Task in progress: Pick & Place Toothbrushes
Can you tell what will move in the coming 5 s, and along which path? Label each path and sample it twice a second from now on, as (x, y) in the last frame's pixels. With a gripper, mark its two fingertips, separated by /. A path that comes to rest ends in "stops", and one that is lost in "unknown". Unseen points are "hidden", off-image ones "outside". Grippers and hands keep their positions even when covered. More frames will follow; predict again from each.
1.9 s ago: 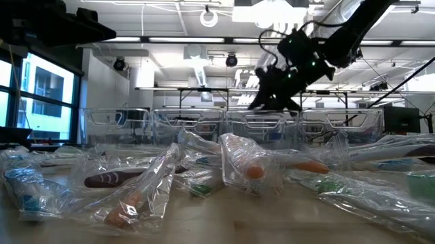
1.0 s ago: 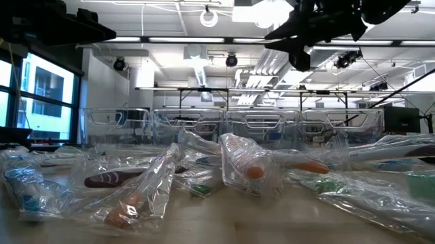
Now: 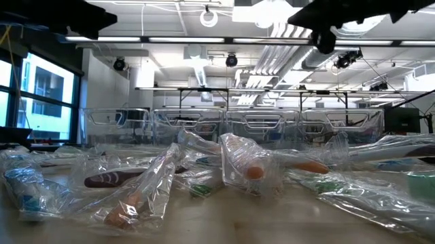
wrapped orange and white toothbrush: (262, 157) (262, 157) (262, 157) (262, 157) (262, 157) (262, 157) (262, 156) (263, 156) (264, 156) (238, 157) (246, 140)
wrapped purple and white toothbrush: (393, 152) (393, 152) (393, 152) (393, 152) (393, 152) (393, 152) (393, 152) (393, 152) (393, 152) (385, 144) (387, 156)
wrapped orange and white toothbrush: (243, 158) (243, 158) (243, 158) (243, 158) (243, 158) (243, 158) (240, 159) (236, 159) (236, 159) (190, 178) (194, 169)
robot's left gripper: (117, 18)/(105, 13) (141, 13)/(127, 14) (163, 42)/(139, 48) (185, 76)/(159, 81) (196, 99)/(171, 103) (203, 115)/(178, 120) (201, 143)/(175, 148) (200, 144)/(174, 148) (193, 145)/(182, 147) (182, 149)/(182, 149) (194, 130)/(194, 130)
robot's right gripper: (288, 21)/(288, 21) (291, 45)/(291, 45) (289, 51)/(289, 51) (289, 51)/(289, 51) (289, 52)/(289, 52) (289, 52)/(289, 52) stops

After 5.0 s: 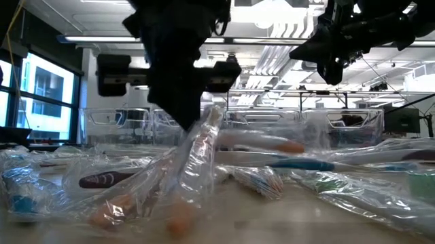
wrapped orange and white toothbrush: (246, 140) (236, 120) (240, 93) (229, 86) (214, 93) (200, 105) (188, 115) (187, 116) (187, 120) (187, 126) (188, 134)
wrapped orange and white toothbrush: (194, 169) (186, 183) (191, 186) stops
robot's left gripper: (194, 130)/(194, 130) (200, 97)/(200, 97) (213, 72)/(213, 72) (201, 81)/(201, 81) (201, 90)/(201, 90) (190, 111)/(190, 111) (182, 113)/(182, 113) (179, 113)/(179, 113) (178, 115)/(178, 115) (180, 125)/(180, 125) (181, 128)/(181, 129)

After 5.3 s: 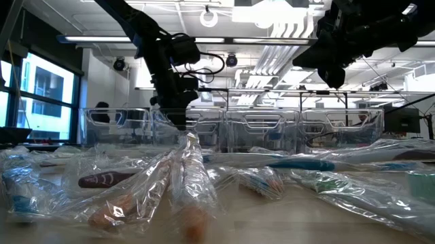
robot's left gripper: (180, 128)/(183, 129) (184, 112)/(186, 113) (203, 91)/(204, 93) (171, 38)/(170, 40) outside outside outside outside outside outside outside
robot's right gripper: (293, 63)/(293, 63) (293, 63)/(293, 63) (293, 62)/(293, 62) (289, 49)/(289, 49) (288, 47)/(288, 47) (287, 35)/(287, 35) (290, 15)/(290, 15) (306, 55)/(306, 55) (318, 68)/(318, 69) (320, 84)/(324, 87) (307, 91)/(323, 103)

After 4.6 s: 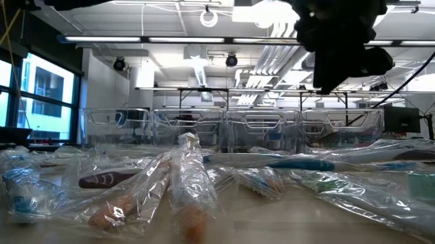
wrapped purple and white toothbrush: (386, 156) (386, 156) (386, 156) (386, 156) (386, 157) (387, 159) (384, 163) (368, 153) (352, 144) (317, 79) (305, 55)
wrapped blue and white toothbrush: (307, 163) (307, 163) (307, 163) (307, 163) (308, 163) (310, 163) (315, 162) (320, 164) (324, 165) stops
robot's right gripper: (317, 89)/(323, 94) (302, 88)/(319, 101) (292, 82)/(308, 97) (301, 128)/(319, 139) (321, 164)/(341, 174) (323, 168)/(335, 174) (324, 169)/(326, 170) (331, 170)/(331, 170) (320, 138)/(320, 138) (296, 71)/(296, 71) (297, 41)/(298, 42)

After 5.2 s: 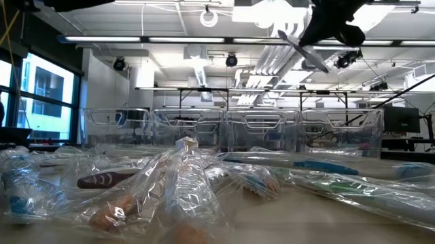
wrapped purple and white toothbrush: (304, 52) (318, 83) (322, 118) (328, 139) (330, 145) stops
robot's right gripper: (301, 46)/(301, 46) (315, 76)/(315, 76) (317, 110)/(317, 110) (320, 132)/(320, 132) (322, 136)/(322, 136) (319, 136)/(325, 135) (314, 121)/(320, 121) (301, 88)/(305, 90) (293, 58)/(293, 58) (300, 40)/(300, 40) (304, 62)/(303, 64)

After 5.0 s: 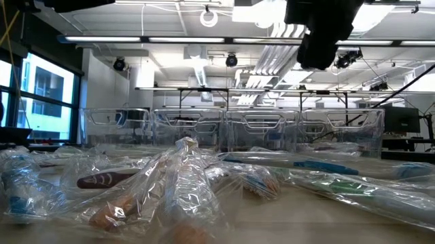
wrapped blue and white toothbrush: (324, 165) (324, 165) (324, 165) (323, 165) (320, 164) (314, 162) (324, 152) (295, 91) (267, 30) (259, 21) (257, 24)
wrapped green and white toothbrush: (366, 192) (366, 192) (366, 192) (366, 192) (365, 192) (362, 190) (353, 188) stops
robot's left gripper: (115, 1)/(108, 2) (115, 1)/(108, 2) outside/(109, 0) outside (115, 0)/(108, 1) (115, 2)/(108, 3) (115, 2)/(108, 3) (115, 2)/(108, 3) (115, 2)/(108, 3) (115, 2)/(108, 3) outside
robot's right gripper: (306, 63)/(305, 66) (357, 68)/(340, 86) (357, 96)/(339, 110) (390, 147)/(366, 155) (380, 184)/(358, 183) (369, 188)/(366, 188) (362, 163)/(361, 163) (320, 80)/(320, 80) (280, 39)/(280, 40) (270, 36)/(271, 37) (264, 40)/(265, 40)

